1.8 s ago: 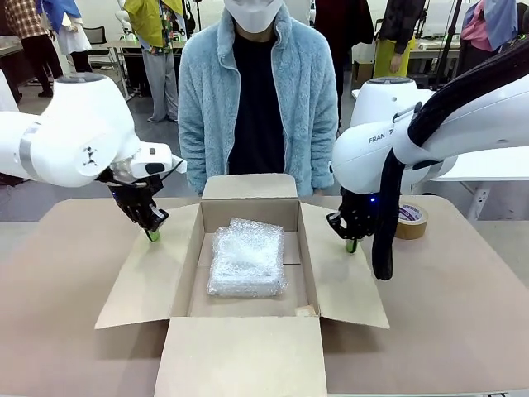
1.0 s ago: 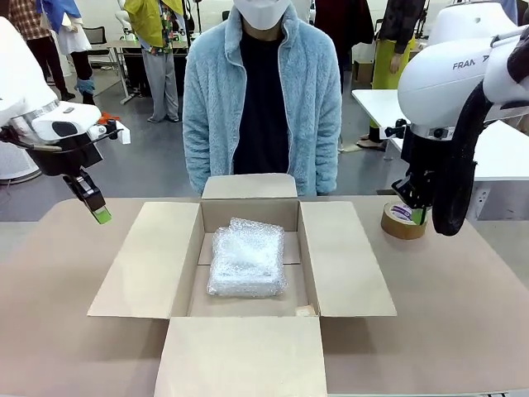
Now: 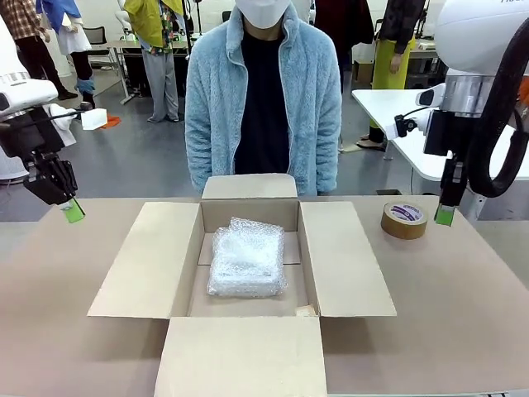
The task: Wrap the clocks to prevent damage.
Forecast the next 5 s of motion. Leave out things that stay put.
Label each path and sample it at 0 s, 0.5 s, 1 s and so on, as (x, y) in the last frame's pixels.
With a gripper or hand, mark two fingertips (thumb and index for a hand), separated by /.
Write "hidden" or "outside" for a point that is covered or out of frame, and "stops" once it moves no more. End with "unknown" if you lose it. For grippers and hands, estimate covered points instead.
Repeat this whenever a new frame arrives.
hand on the right: outside outside outside outside outside outside outside outside (318, 195)/(321, 206) (301, 175)/(301, 187) (262, 184)/(274, 189)
robot's left gripper: (79, 221)/(79, 221) (75, 215)/(75, 215) (57, 216)/(57, 216) (62, 216)/(62, 215) (48, 207)/(48, 207) (44, 210)/(44, 210) (48, 210)/(49, 210) stops
robot's right gripper: (443, 224)/(443, 224) (448, 228)/(448, 228) (460, 228)/(460, 229) (453, 228)/(453, 228) (459, 224)/(459, 224) (473, 219)/(473, 220) stops

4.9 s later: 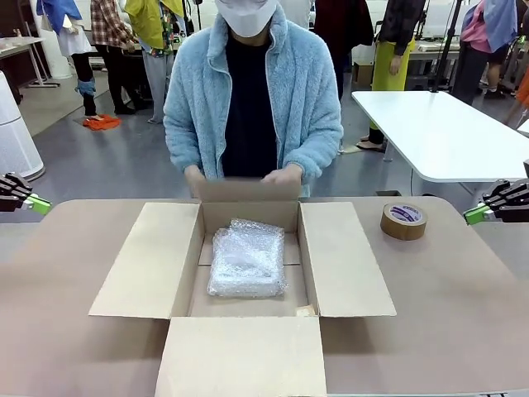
hand on the left: (209, 187)/(204, 201) (191, 237)/(179, 262) (173, 286)/(155, 323) (175, 285)/(168, 329) (186, 263)/(181, 305) (198, 254)/(189, 279) (194, 210)/(187, 220) (216, 203)/(210, 211) outside outside outside
hand on the right: (263, 181)/(274, 185) (260, 194)/(274, 206) (257, 207)/(273, 227) (257, 207)/(273, 229) (256, 208)/(274, 224) (257, 223)/(284, 244) (259, 236)/(291, 270) stops
robot's left gripper: (49, 211)/(49, 211) (49, 211)/(49, 211) (49, 211)/(49, 211) (49, 211)/(49, 211) (49, 211)/(49, 211) (49, 211)/(49, 211) (48, 211)/(49, 211) (48, 211)/(49, 211) (68, 224)/(68, 223) (89, 238)/(89, 238) (103, 262)/(103, 262)

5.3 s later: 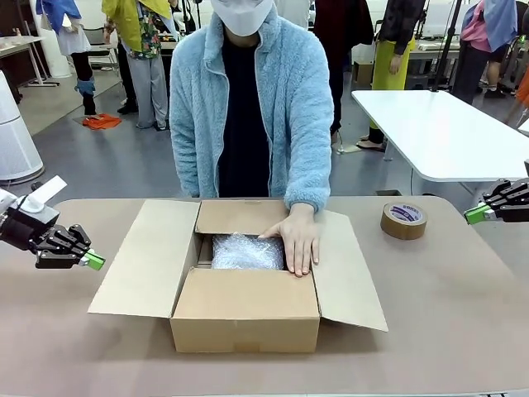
cardboard box: (242, 275) (242, 275) (242, 275) (242, 275) (242, 275) (243, 272) (253, 269) (269, 274) (271, 278) (273, 276) (275, 275)
hand on the right: (259, 237)/(292, 271) (259, 237)/(292, 271) (259, 236)/(292, 271) (259, 236)/(292, 271) (259, 236)/(292, 271) (259, 236)/(292, 271) (258, 236)/(291, 271) (258, 237)/(291, 271) (258, 237)/(290, 271) (259, 222)/(283, 251) (261, 199)/(272, 222)
robot's left gripper: (102, 267)/(102, 267) (103, 266)/(103, 266) (118, 282)/(118, 282) (133, 289)/(133, 289) (144, 269)/(144, 269) (142, 260)/(142, 260) (168, 236)/(168, 236) (201, 240)/(201, 240) (204, 249)/(204, 248) stops

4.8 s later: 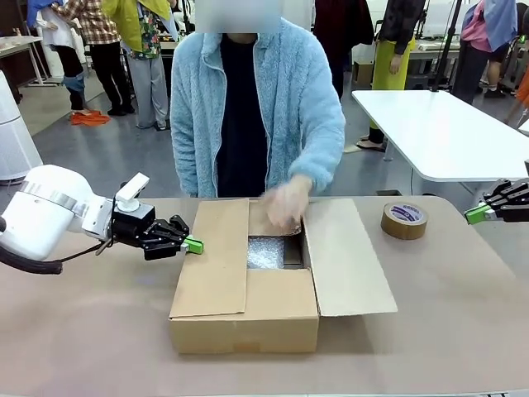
cardboard box: (275, 275) (275, 275) (275, 275) (275, 275) (275, 275) (275, 275) (275, 274) (275, 272) (270, 268) (250, 270) (248, 274)
robot's right gripper: (469, 220)/(469, 220) (469, 220)/(469, 220) (456, 214)/(456, 214) (411, 224)/(411, 225) (397, 248)/(397, 249) (396, 249)/(397, 249) (373, 267)/(373, 267) (356, 273)/(356, 273) (342, 239)/(342, 239) (314, 236)/(314, 237) (288, 252)/(288, 252)

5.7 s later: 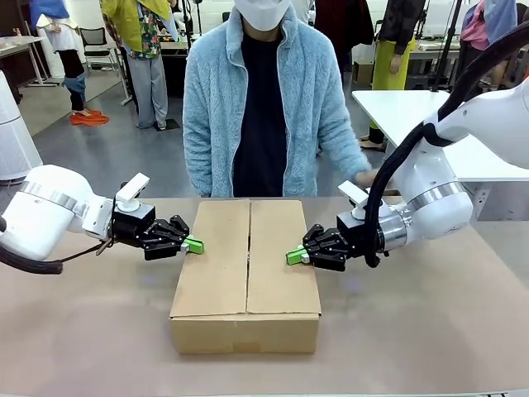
roll of brown packing tape: hidden hidden (321, 160) (293, 155) (263, 173) (246, 205) (244, 217) (244, 210) (244, 211) (244, 210) (246, 203)
hand on the left: outside (212, 206)/(207, 215) (251, 164)/(250, 171) (268, 139)/(269, 147) (255, 163)/(256, 173) (237, 217)/(234, 231) (238, 292)/(233, 309) (242, 331)/(237, 348) (250, 336)/(241, 345) (267, 325)/(249, 334) (271, 318)/(249, 341)
hand on the right: (374, 193)/(392, 194) (388, 211)/(405, 213) (333, 165)/(348, 178) (292, 141)/(298, 153) (264, 153)/(270, 165) (243, 176)/(257, 192) (241, 189)/(258, 203) (242, 187)/(257, 202) (241, 189)/(257, 205) (240, 185)/(257, 201) (240, 177)/(257, 192)

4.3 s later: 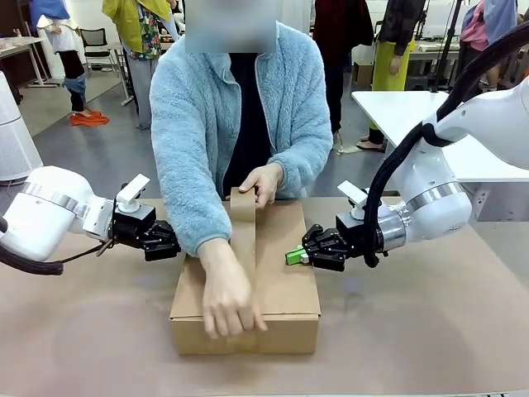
roll of brown packing tape: (244, 212) (246, 207) (247, 198) (248, 190) (249, 184) (249, 193) (250, 201) (259, 186) hidden hidden hidden
hand on the left: (264, 329)/(250, 329) (270, 318)/(249, 341) (271, 317)/(249, 340) (271, 316)/(249, 340) (272, 309)/(251, 334) (274, 280)/(256, 306) (275, 251)/(261, 278) (267, 210)/(268, 221) (267, 210)/(261, 217) (252, 191)/(249, 196) outside
hand on the right: (241, 189)/(257, 205) (239, 179)/(256, 195) (242, 174)/(257, 188) (246, 168)/(258, 180) (249, 165)/(259, 177) (249, 178)/(260, 187) (250, 191)/(260, 198) (256, 176)/(265, 188) (336, 187)/(349, 195) (379, 203)/(395, 207) outside

